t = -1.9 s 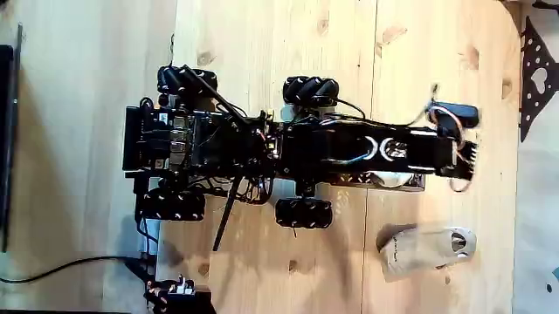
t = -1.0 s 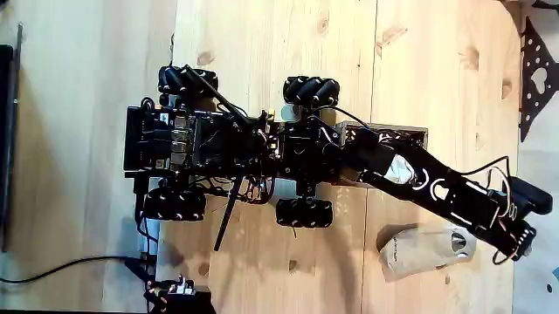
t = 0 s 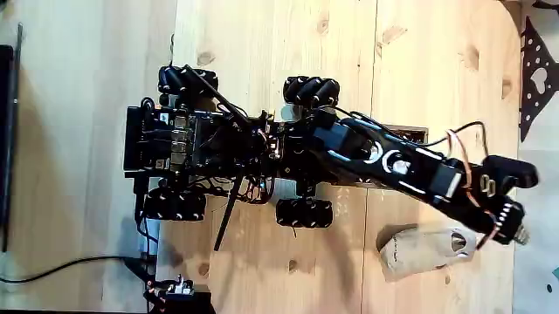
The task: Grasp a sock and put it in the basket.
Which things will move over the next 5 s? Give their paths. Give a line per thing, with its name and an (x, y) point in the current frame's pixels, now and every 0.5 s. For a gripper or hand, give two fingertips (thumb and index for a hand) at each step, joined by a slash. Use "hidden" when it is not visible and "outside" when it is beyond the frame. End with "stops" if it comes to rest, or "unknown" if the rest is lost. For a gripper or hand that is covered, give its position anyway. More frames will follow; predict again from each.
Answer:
gripper: (521, 239)/(526, 241) (510, 281)/(515, 284) outside outside (459, 304)/(460, 305) (438, 247)/(462, 260) (456, 254)/(496, 275) (441, 265)/(476, 285) (429, 249)/(463, 262) (430, 242)/(463, 249) (434, 245)/(437, 246)

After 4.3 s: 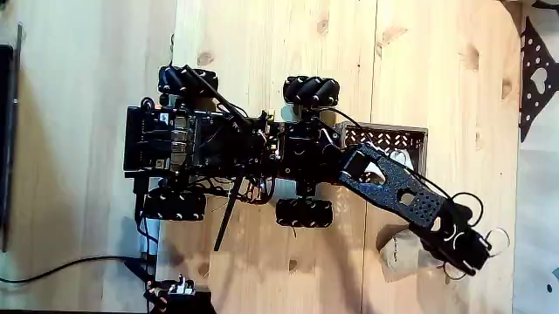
white sock: (425, 251) (422, 251) (441, 243) (475, 233) (510, 226) (525, 169) (481, 149) (424, 157) (398, 161) (403, 159) (403, 158)
gripper: (431, 243)/(465, 253) (430, 244)/(454, 248) (436, 239)/(436, 239) (481, 228)/(481, 229) (511, 215)/(512, 216) (530, 162)/(531, 162) (468, 137)/(468, 137) (424, 149)/(424, 149) (402, 159)/(403, 158) (397, 173)/(408, 164) (406, 173)/(410, 169)

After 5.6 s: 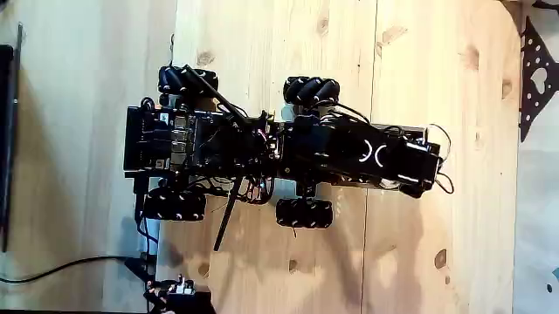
white sock: (404, 157) (413, 153) (417, 149) stops
human hand: outside (183, 290)/(212, 310) (187, 284)/(217, 303) (190, 283)/(215, 293) (188, 275)/(212, 281) (191, 274)/(213, 279) (185, 270)/(207, 274) (132, 256)/(155, 263) outside outside outside
gripper: (410, 181)/(415, 171) (426, 162)/(456, 130) (435, 178)/(435, 178) (393, 167)/(393, 167) (395, 162)/(395, 162) (398, 165)/(399, 165) stops

